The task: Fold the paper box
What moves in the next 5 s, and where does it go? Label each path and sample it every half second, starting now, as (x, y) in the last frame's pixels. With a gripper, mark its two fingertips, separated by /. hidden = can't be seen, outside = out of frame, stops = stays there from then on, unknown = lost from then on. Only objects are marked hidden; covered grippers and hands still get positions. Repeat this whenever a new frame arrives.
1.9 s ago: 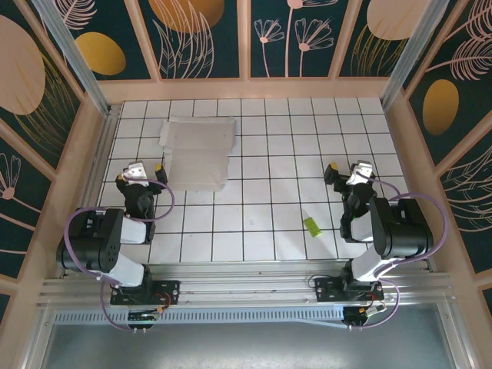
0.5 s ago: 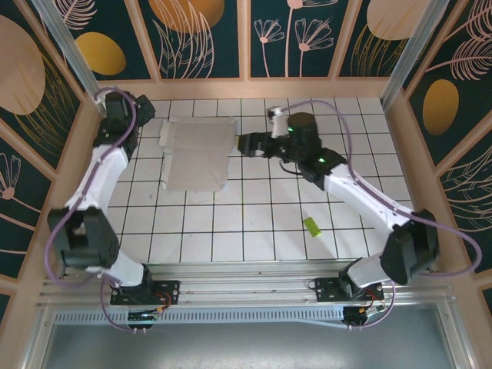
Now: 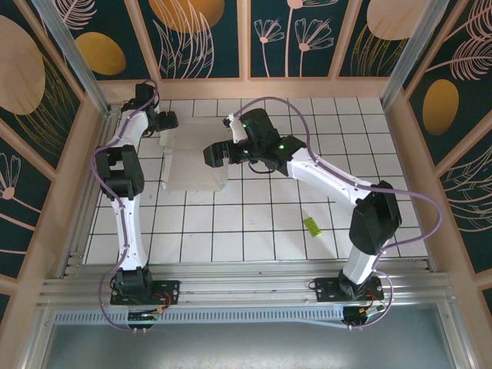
white and blue paper box: (198, 154) (199, 154) (213, 156) (231, 159) (244, 161) (243, 160) (242, 161) (242, 164) (241, 166) (246, 172) (251, 178)
robot's left gripper: (151, 129)/(171, 124) (162, 133)/(173, 130) (179, 134)/(179, 134) (215, 121)/(215, 121) (220, 123)/(220, 123) (220, 122)/(220, 122) (220, 121)/(220, 121) (219, 126)/(219, 126) (219, 128)/(219, 128) (200, 125)/(210, 128) (197, 139)/(199, 134)
robot's right gripper: (206, 156)/(227, 150) (204, 157)/(226, 152) (214, 148)/(238, 142) (272, 125)/(288, 114) (280, 138)/(288, 127) (276, 133)/(278, 130) (271, 135)/(271, 134) (270, 137)/(272, 134) (271, 137)/(271, 136) (269, 135)/(270, 135) (268, 148)/(268, 147)

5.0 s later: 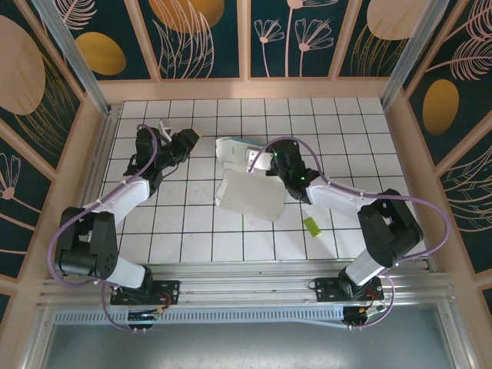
robot's left gripper: (197, 139)/(199, 134) (210, 146)/(212, 136) (232, 149)/(232, 142) (234, 146)/(234, 146) (241, 142)/(241, 142) (243, 139)/(243, 139) (242, 139)/(242, 139) (243, 139)/(243, 139) (242, 142)/(243, 137) (217, 133)/(223, 123) (220, 123)/(231, 121)
robot's right gripper: (267, 147)/(268, 147) (262, 150)/(262, 150) (258, 156)/(258, 156) (255, 162)/(257, 155) (257, 106)/(272, 97) (257, 135)/(269, 136) (260, 146)/(268, 149) (257, 145)/(265, 147) (255, 146)/(261, 147) stops

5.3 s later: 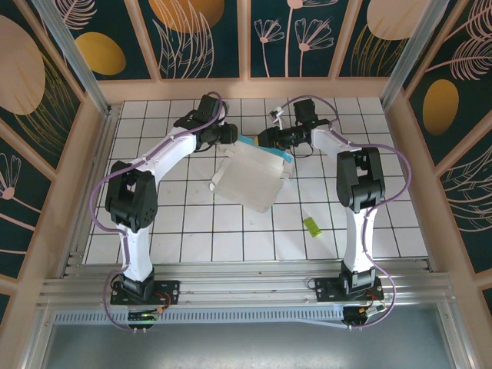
robot's left gripper: (222, 134)/(233, 134) (229, 136)/(237, 136) (232, 136)/(239, 136) (214, 141)/(223, 141) (219, 156)/(227, 156) (220, 152)/(228, 152) (224, 150)/(232, 150) (220, 155)/(228, 155) (223, 154)/(231, 153) (227, 155)/(231, 155) (232, 156)/(236, 155)
robot's right gripper: (254, 144)/(260, 145) (255, 144)/(261, 146) (255, 144)/(261, 146) (254, 142)/(261, 143) (256, 140)/(262, 142) (256, 139)/(263, 141) (256, 138)/(263, 140) (260, 135)/(268, 137) stops

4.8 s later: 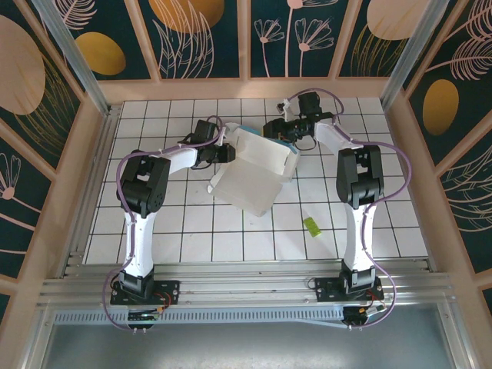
white and blue paper box: (254, 169) (254, 170) (250, 173) (247, 180) (246, 182) (246, 183) (243, 181) (243, 176) (245, 172) (249, 168) (247, 168)
robot's left gripper: (230, 155)/(234, 155) (233, 157)/(237, 157) (233, 157)/(238, 157) (205, 122)/(215, 122) (206, 147)/(216, 147) (206, 150)/(216, 150) (206, 144)/(216, 143) (206, 140)/(217, 141) (215, 144)/(219, 145) (220, 148)/(225, 147) (226, 159)/(231, 159)
robot's right gripper: (261, 135)/(269, 137) (261, 135)/(268, 137) (261, 135)/(269, 138) (260, 141)/(270, 143) (265, 148)/(281, 143) (269, 158)/(277, 153) (273, 159)/(275, 156) (268, 145)/(269, 143) (266, 142)/(267, 140) (266, 135)/(266, 133) (266, 141)/(267, 139)

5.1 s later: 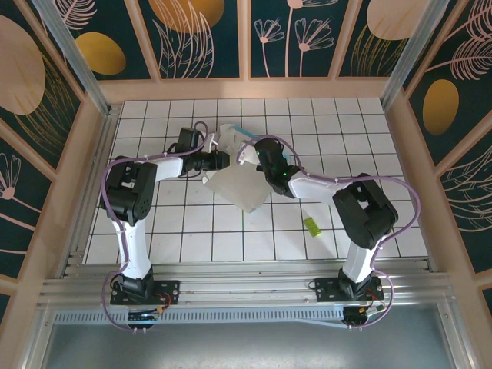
robot's left gripper: (226, 162)/(230, 161) (212, 140)/(220, 141) (215, 139)/(223, 140) (221, 139)/(221, 139) (223, 140)/(223, 140) (226, 145)/(226, 145) (229, 154)/(231, 154) (217, 150)/(226, 150) (203, 142)/(214, 149) (214, 142)/(222, 150) (225, 147)/(230, 152)

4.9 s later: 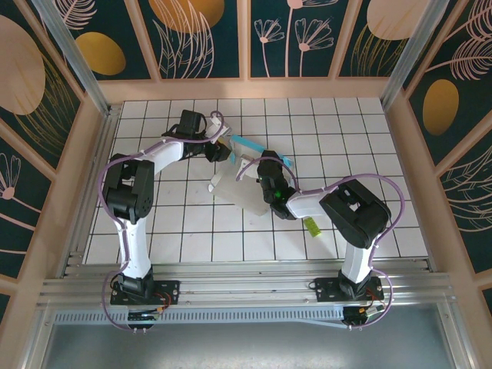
white and blue paper box: (251, 175) (251, 174) (248, 172) (246, 170) (245, 169) (245, 167) (243, 169) (242, 170) (243, 172) (238, 181) (236, 183)
robot's left gripper: (224, 146)/(230, 152) (230, 146)/(233, 149) (234, 143)/(234, 143) (234, 141)/(239, 143) (237, 139)/(237, 139) (237, 140)/(237, 140) (228, 146)/(232, 148) (220, 147)/(227, 150) (218, 148)/(230, 153) (182, 142)/(206, 136) (189, 154)/(210, 145)
robot's right gripper: (267, 154)/(267, 152) (266, 153)/(266, 151) (264, 154)/(265, 152) (263, 153)/(264, 151) (262, 153)/(263, 151) (260, 154)/(261, 152) (258, 154)/(259, 152) (256, 155)/(256, 153) (260, 150)/(261, 148) (252, 156)/(252, 153) (248, 164)/(249, 149)

